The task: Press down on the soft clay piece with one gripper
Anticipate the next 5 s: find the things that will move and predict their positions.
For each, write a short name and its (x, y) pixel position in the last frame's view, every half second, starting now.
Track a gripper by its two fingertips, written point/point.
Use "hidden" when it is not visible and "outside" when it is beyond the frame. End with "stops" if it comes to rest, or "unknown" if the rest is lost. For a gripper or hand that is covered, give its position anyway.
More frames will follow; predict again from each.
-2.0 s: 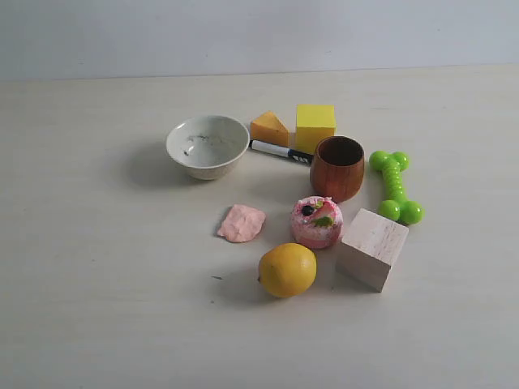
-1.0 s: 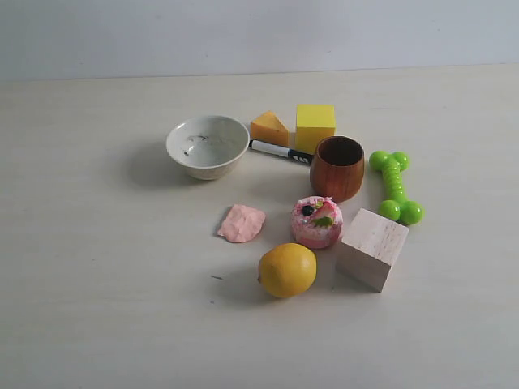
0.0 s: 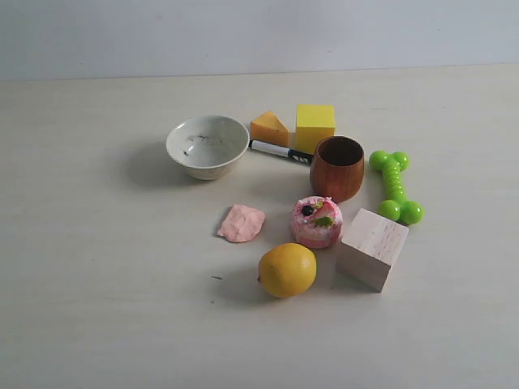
robot's left gripper: outside outside outside outside (36, 42)/(37, 42) (189, 93)/(190, 94) (226, 163)/(227, 164) (245, 191)/(246, 191) (240, 197)/(240, 197) (232, 217)/(232, 217) (258, 220)/(259, 220)

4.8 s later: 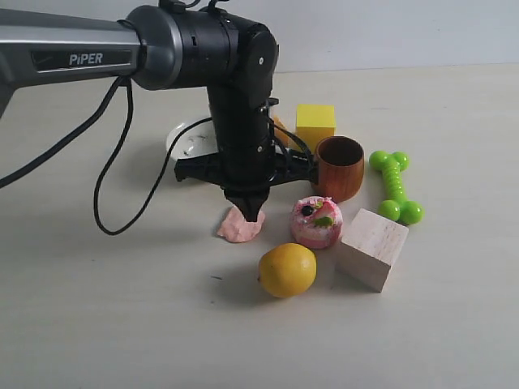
pink soft clay piece: (242, 224) (242, 224) (242, 224) (241, 224) (241, 225) (241, 225) (241, 225) (241, 225) (240, 225) (236, 216) (233, 211)
robot's left gripper: (253, 220)/(254, 220) (257, 225)/(258, 225) (244, 225)/(244, 225) (241, 233)/(242, 233) (240, 245)/(241, 245) (240, 246)/(240, 247) (239, 247)/(240, 247) (239, 243)/(239, 243) (240, 235)/(241, 235) (235, 220)/(236, 220) (233, 222)/(233, 223)

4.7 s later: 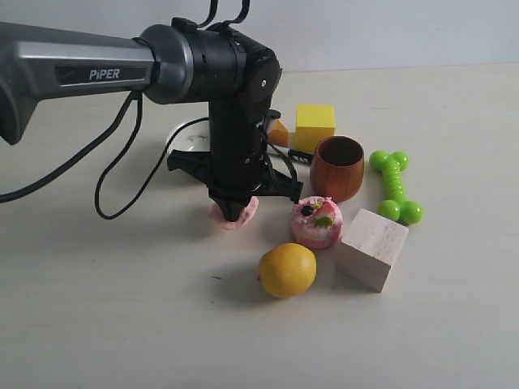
pink soft clay piece: (234, 211) (233, 212) (232, 213) (232, 214) (233, 213) (230, 222) stops
robot's left gripper: (235, 220)/(236, 221) (232, 223)/(233, 223) (232, 223)/(233, 223) (233, 223)/(233, 223) (228, 217)/(245, 224) (230, 229)/(237, 232) (233, 231)/(233, 231) (231, 229)/(236, 231) (230, 232)/(231, 232) (231, 227)/(232, 228) (231, 227)/(232, 228)

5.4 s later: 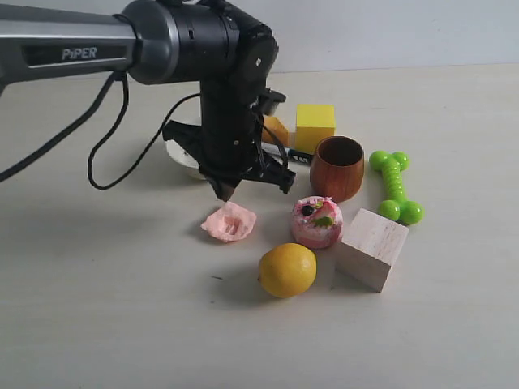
robot's left gripper: (228, 198)/(228, 198) (196, 159)/(197, 159) (106, 85)/(107, 85) (93, 26)/(94, 26) outside outside outside outside outside outside outside

